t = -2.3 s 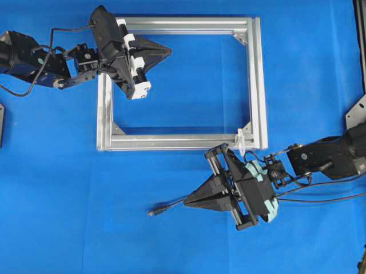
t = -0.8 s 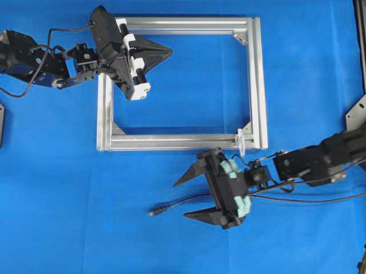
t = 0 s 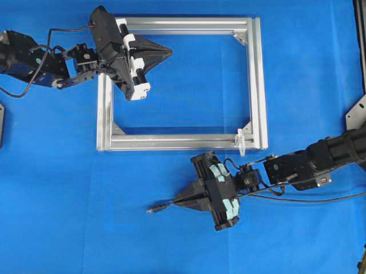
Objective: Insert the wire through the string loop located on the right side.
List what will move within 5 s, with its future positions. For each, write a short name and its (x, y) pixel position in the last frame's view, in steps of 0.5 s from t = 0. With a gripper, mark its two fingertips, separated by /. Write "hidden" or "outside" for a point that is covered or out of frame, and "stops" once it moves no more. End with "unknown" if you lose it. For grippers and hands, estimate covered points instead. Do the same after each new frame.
black wire with plug: (256, 196) (255, 196) (255, 195) (256, 195) (257, 195) (262, 192) (278, 186) (302, 174) (309, 165) (308, 154) (308, 148)
robot's right gripper: (175, 204)/(175, 203) (176, 204)/(176, 203) (177, 203)/(177, 202) (177, 203)/(177, 202) (177, 203)/(177, 202) (178, 203)/(177, 202) (219, 195)/(218, 194) (274, 176)/(274, 175) (288, 171)/(288, 171) (282, 148)/(282, 147) (281, 146)/(281, 145)

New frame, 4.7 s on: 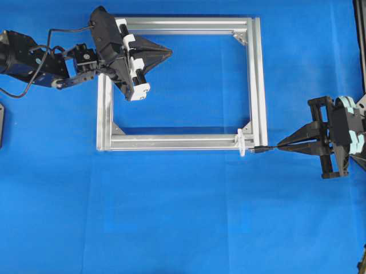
black wire with plug: (308, 148) (307, 148) (307, 147) (307, 147) (307, 146) (304, 147) (297, 150) (293, 150) stops
robot's left gripper: (170, 52)/(170, 54) (170, 52)/(170, 55) (170, 53)/(171, 55) (170, 52)/(170, 55) (170, 52)/(171, 54) (170, 52)/(171, 55) (170, 52)/(171, 54) (170, 53)/(170, 55) (174, 86)/(175, 88) (172, 158)/(172, 160) (181, 160)/(180, 162)
robot's right gripper: (282, 147)/(282, 146) (281, 145)/(281, 145) (281, 145)/(281, 145) (281, 145)/(281, 145) (281, 145)/(281, 145) (276, 145)/(276, 144) (250, 146)/(250, 146) stops

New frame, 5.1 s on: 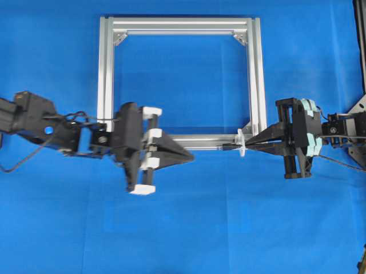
robot's left gripper: (190, 158)/(190, 160) (233, 145)/(233, 148) (234, 146)/(234, 149) (234, 127)/(234, 168) (231, 133)/(231, 170) (229, 134)/(230, 171) (228, 134)/(228, 171) (228, 135)/(228, 171) (230, 147)/(230, 153) stops
robot's right gripper: (249, 146)/(248, 145) (249, 146)/(248, 145) (249, 146)/(248, 145) (249, 146)/(248, 145) (249, 146)/(248, 145) (248, 146)/(248, 145) (248, 146)/(248, 145) (249, 146)/(248, 145) (249, 146)/(248, 145) (249, 147)/(249, 146) (250, 158)/(248, 135)

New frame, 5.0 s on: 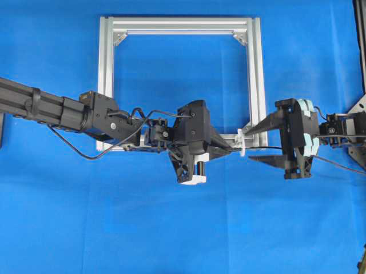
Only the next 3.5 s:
black wire with plug: (290, 151) (278, 151) (249, 150) (227, 147) (230, 146) (233, 144) stops
robot's left gripper: (230, 149)/(230, 154) (213, 147)/(213, 153) (149, 138)/(149, 143) (91, 132)/(91, 137) (90, 134)/(89, 139) (88, 117)/(86, 150) (97, 112)/(96, 147) (103, 107)/(101, 144)
robot's right gripper: (250, 158)/(248, 135) (250, 165)/(248, 128) (250, 165)/(248, 128) (250, 165)/(248, 128) (251, 166)/(249, 128) (253, 165)/(250, 128) (255, 160)/(252, 120) (267, 154)/(262, 112)

